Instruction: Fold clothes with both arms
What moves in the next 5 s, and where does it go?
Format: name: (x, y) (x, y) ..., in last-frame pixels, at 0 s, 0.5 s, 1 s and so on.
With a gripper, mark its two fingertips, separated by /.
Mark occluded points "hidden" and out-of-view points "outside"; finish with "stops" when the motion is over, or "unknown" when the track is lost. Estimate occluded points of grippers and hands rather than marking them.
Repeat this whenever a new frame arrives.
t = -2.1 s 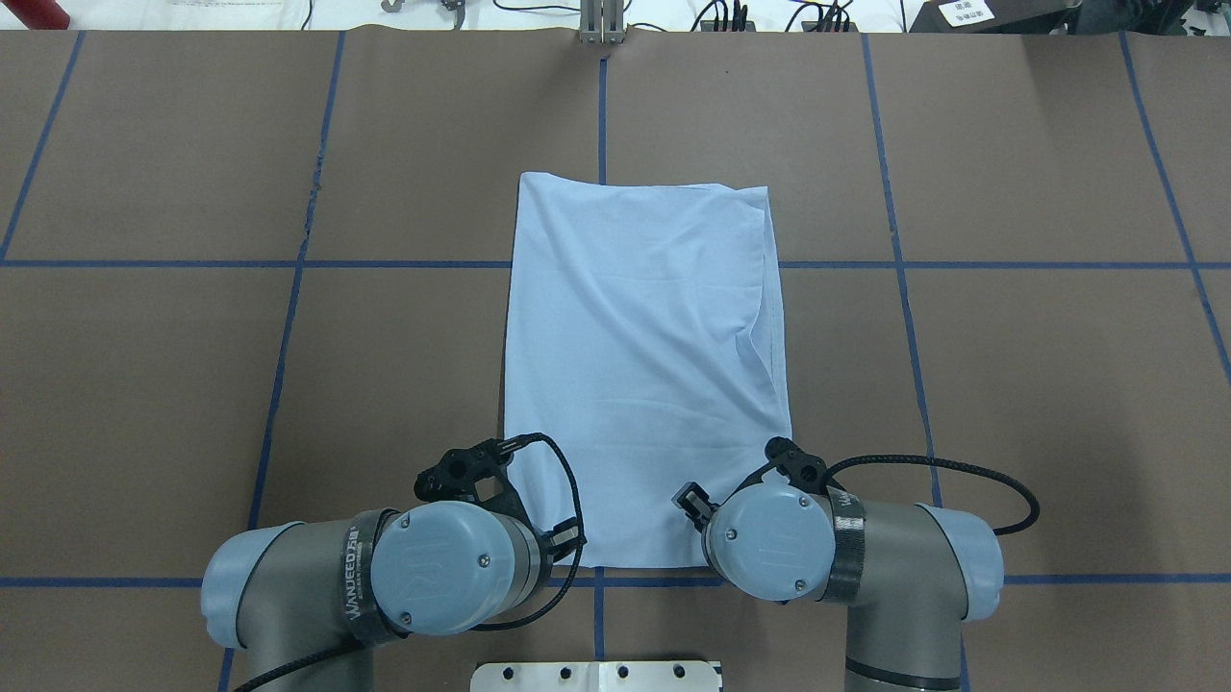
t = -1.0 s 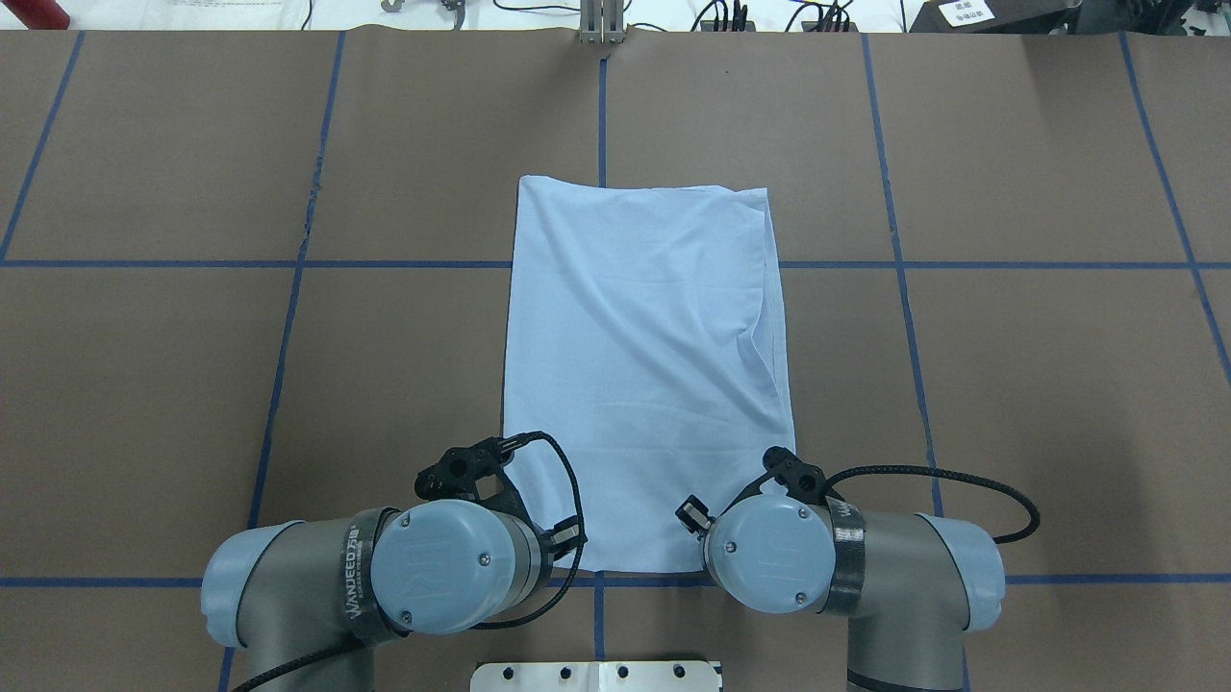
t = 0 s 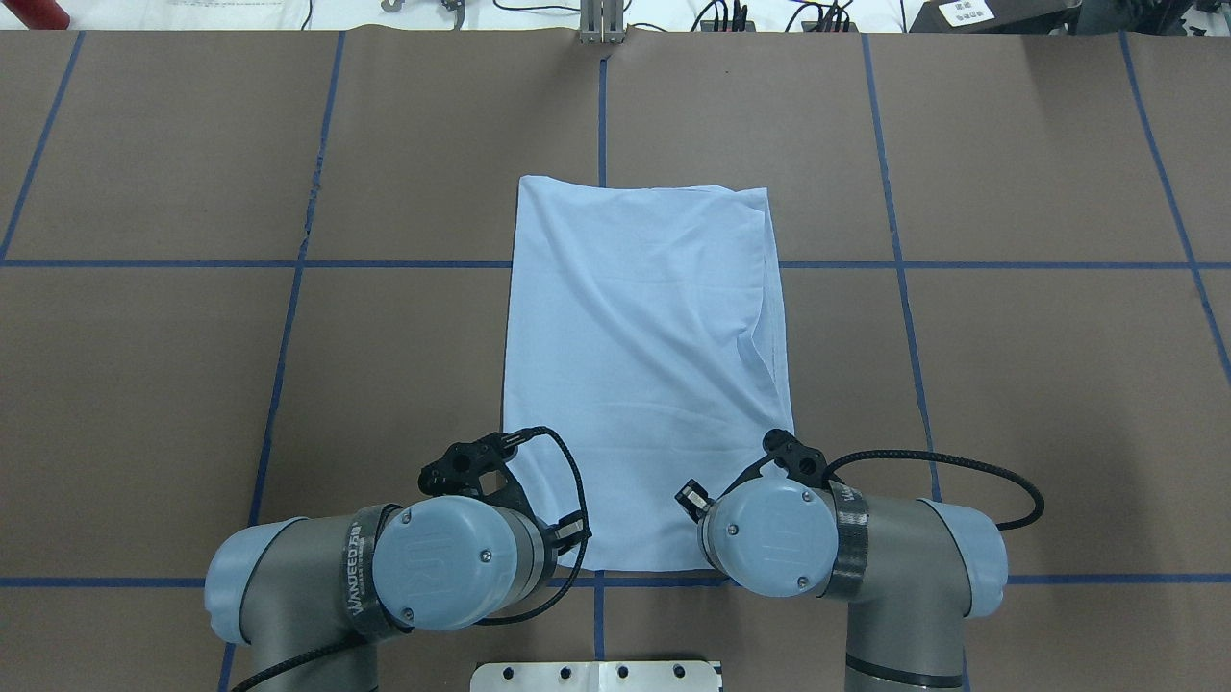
light blue garment: (646, 379) (646, 379) (646, 379) (647, 379) (650, 381) (654, 386) (652, 386) (651, 396) (647, 442) (643, 462) (646, 414)
robot's left gripper: (546, 551)/(547, 550) (546, 549)/(547, 548) (546, 548)/(547, 547) (546, 548)/(547, 547) (546, 548)/(547, 547) (547, 547)/(549, 547) (551, 548)/(553, 548) (546, 557)/(547, 556) (523, 614)/(525, 614) (516, 630)/(517, 630) (535, 468)/(536, 468)
robot's right gripper: (717, 532)/(724, 538) (698, 525)/(747, 570) (699, 533)/(756, 585) (700, 532)/(751, 579) (705, 536)/(739, 566) (715, 544)/(719, 548) (707, 535)/(711, 539) (705, 541)/(708, 545) (697, 594)/(701, 597) (693, 593)/(698, 596) (702, 483)/(706, 486)

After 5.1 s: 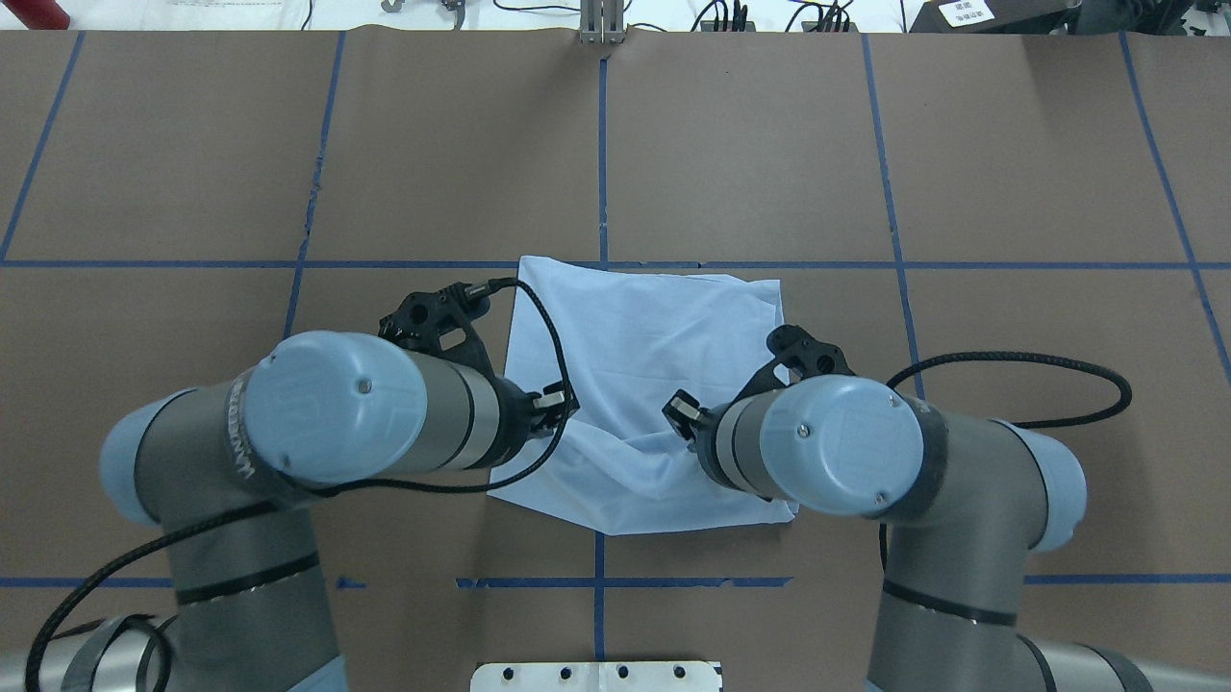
light blue garment: (646, 400) (647, 382) (648, 364) (648, 356) (649, 346) stops
robot's left gripper: (543, 428)/(545, 427) (555, 345)/(556, 345) (560, 274)/(561, 273) (556, 254)/(557, 254) (520, 216)/(554, 196) (479, 193)/(542, 163) (453, 210)/(518, 180) (452, 210)/(518, 181) (456, 206)/(523, 176) (463, 204)/(530, 173) (467, 204)/(534, 173)
robot's right gripper: (698, 448)/(701, 451) (708, 359)/(711, 362) (704, 307)/(707, 310) (696, 286)/(700, 290) (704, 205)/(742, 241) (697, 176)/(750, 222) (677, 259)/(742, 288) (666, 300)/(734, 317) (693, 297)/(761, 302) (711, 289)/(779, 291) (737, 262)/(806, 260)

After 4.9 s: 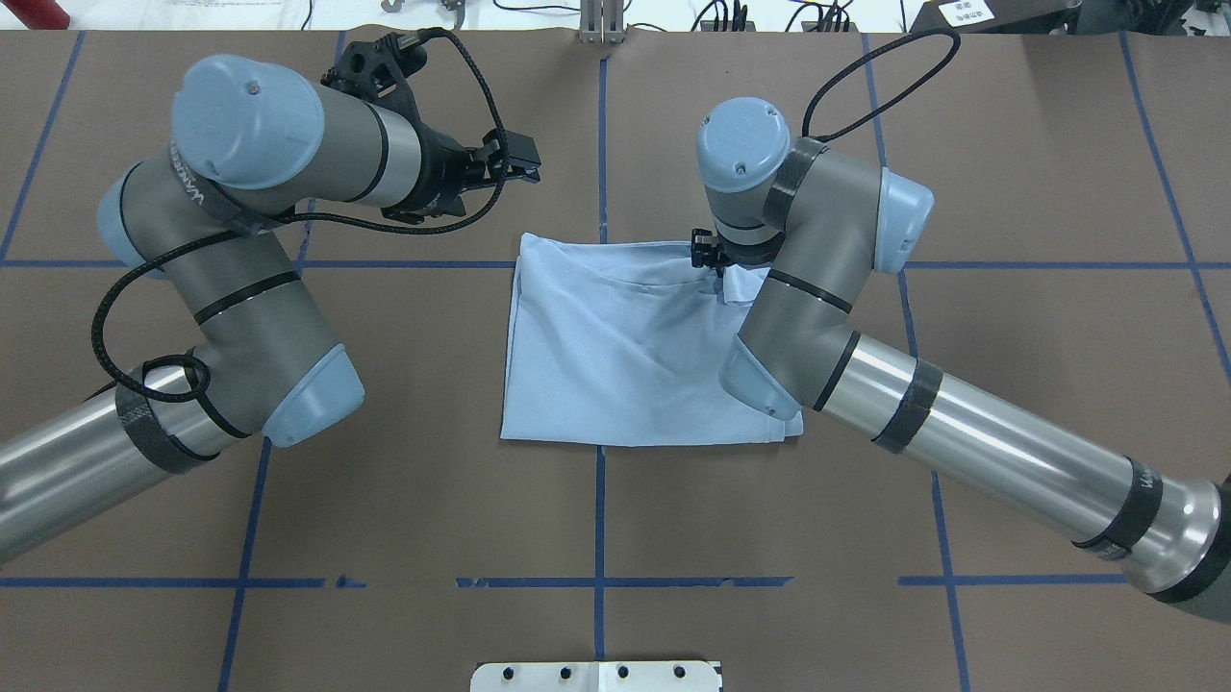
robot's left gripper: (466, 204)/(534, 173) (467, 204)/(534, 175) (423, 180)/(495, 159) (247, 115)/(326, 110) outside/(89, 102) outside outside outside outside outside outside
robot's right gripper: (725, 272)/(793, 271) (768, 250)/(836, 244) (801, 186)/(874, 181) (1000, 102)/(1080, 97) outside outside outside outside outside outside outside

